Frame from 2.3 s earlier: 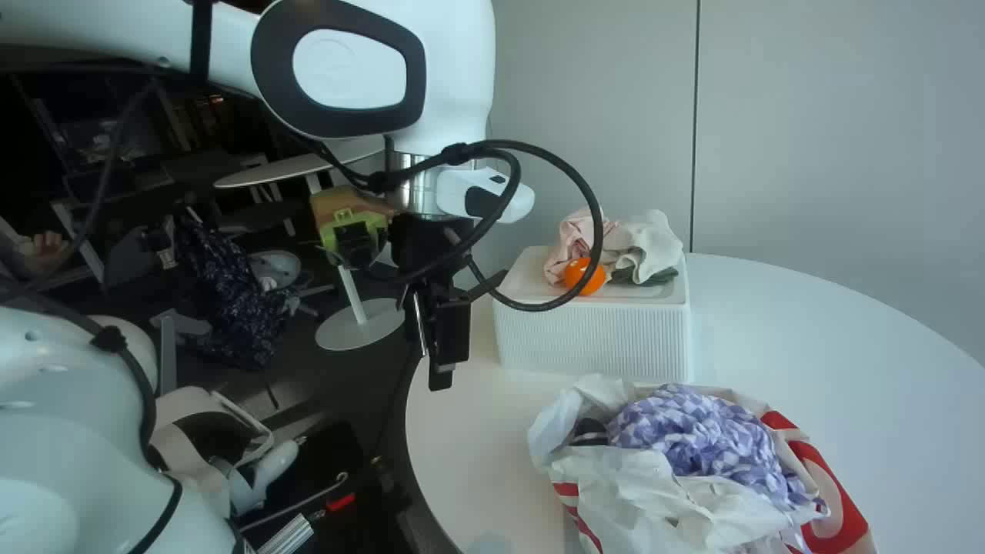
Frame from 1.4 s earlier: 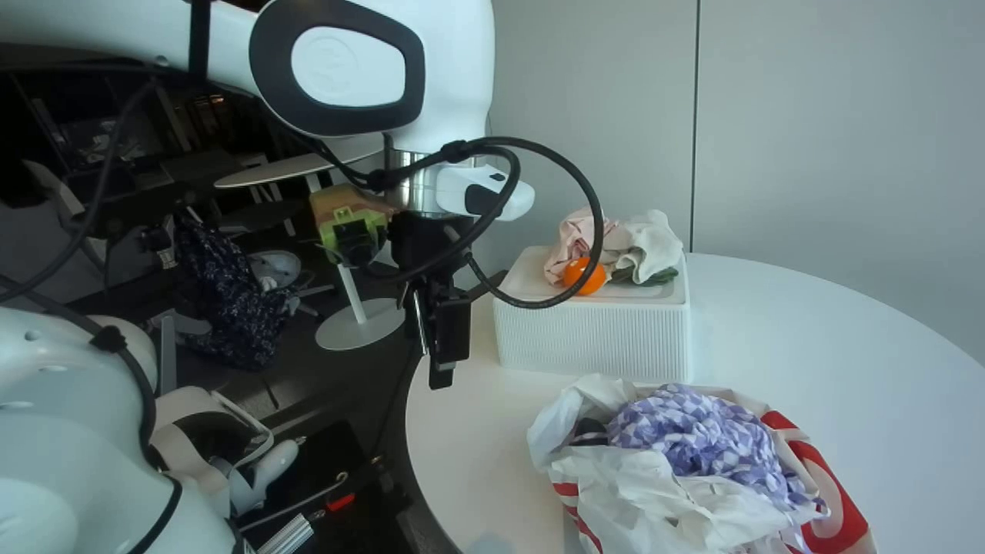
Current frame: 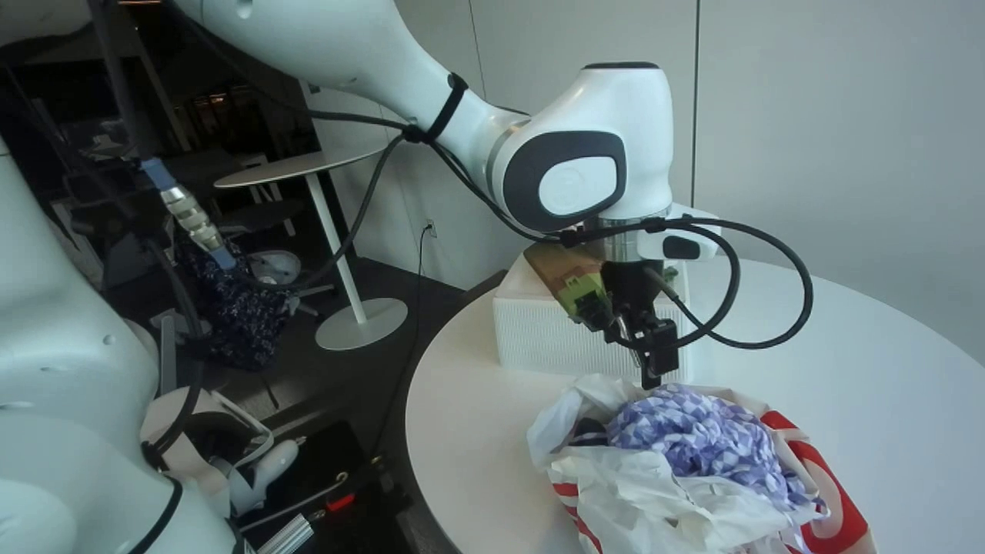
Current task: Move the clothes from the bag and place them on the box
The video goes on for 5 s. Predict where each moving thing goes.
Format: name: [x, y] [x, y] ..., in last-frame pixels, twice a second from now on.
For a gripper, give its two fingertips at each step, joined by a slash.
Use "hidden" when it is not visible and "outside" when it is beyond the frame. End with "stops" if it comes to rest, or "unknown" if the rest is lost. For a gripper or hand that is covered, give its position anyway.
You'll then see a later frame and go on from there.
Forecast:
purple checkered garment: [708, 445] [709, 449] [709, 453] [700, 447] [697, 410] [670, 294] [584, 164] [559, 144] [561, 161] [591, 200] [608, 221]
gripper: [654, 384]/[617, 344] [699, 454]/[669, 406] [688, 478]/[673, 445] [660, 457]/[658, 453] [660, 365]/[658, 363] [667, 186]/[664, 185] [580, 31]/[578, 33] [499, 15]/[498, 17] [538, 52]/[537, 54] [612, 151]/[610, 153] [624, 164]/[606, 177]

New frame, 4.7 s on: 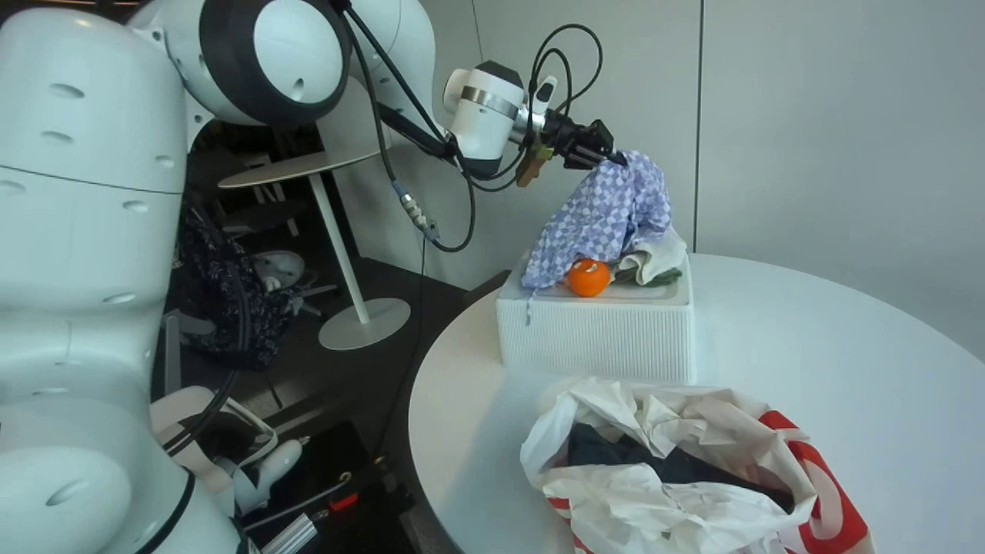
purple checkered garment: [605, 215] [610, 224] [615, 233] stops
dark navy garment: [662, 468] [663, 469] [663, 469] [663, 469] [663, 469] [664, 473] [666, 477] [675, 474] [685, 466] [701, 437] [725, 392]
white and red plastic bag: [696, 482] [696, 482] [697, 483] [697, 483] [697, 483] [700, 486] [703, 488] [713, 486] [723, 482] [739, 480] [763, 479]
gripper: [627, 161]/[621, 166] [621, 158]/[596, 173] [683, 171]/[645, 180] [704, 321]/[675, 293] [644, 433]/[637, 384] [626, 518]/[631, 458] [629, 525]/[635, 467] [645, 511]/[648, 484] [658, 479]/[658, 470] [682, 452]/[682, 442] [742, 379]/[739, 369]

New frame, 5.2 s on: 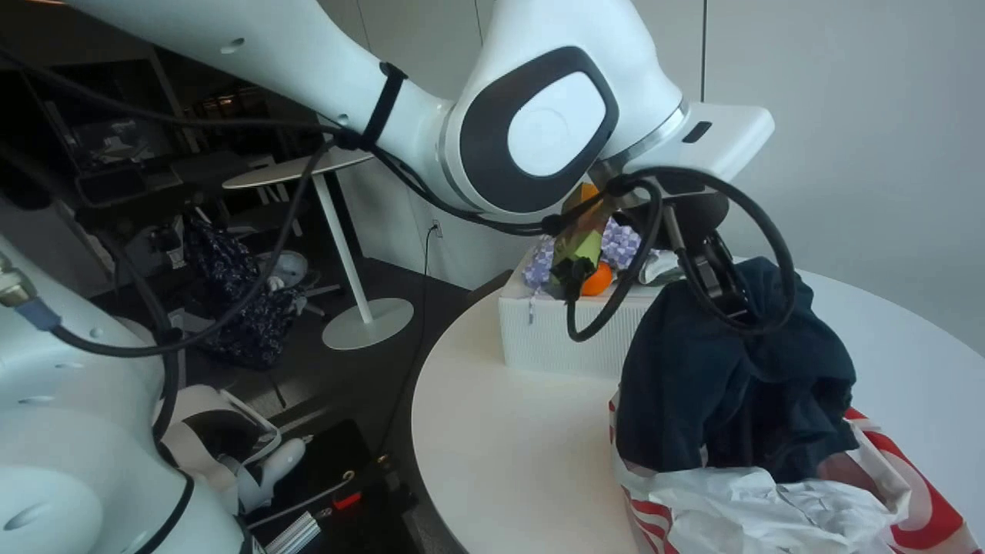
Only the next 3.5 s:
dark navy garment: [734, 374] [703, 247] [654, 108] [614, 140] [610, 195] [612, 215] stops
gripper: [744, 326]/[740, 317] [711, 168]/[705, 163] [641, 37]/[636, 38] [601, 74]/[596, 77] [603, 152]/[598, 154] [624, 173]/[614, 178] [617, 172]/[587, 180] [614, 139]/[578, 142]

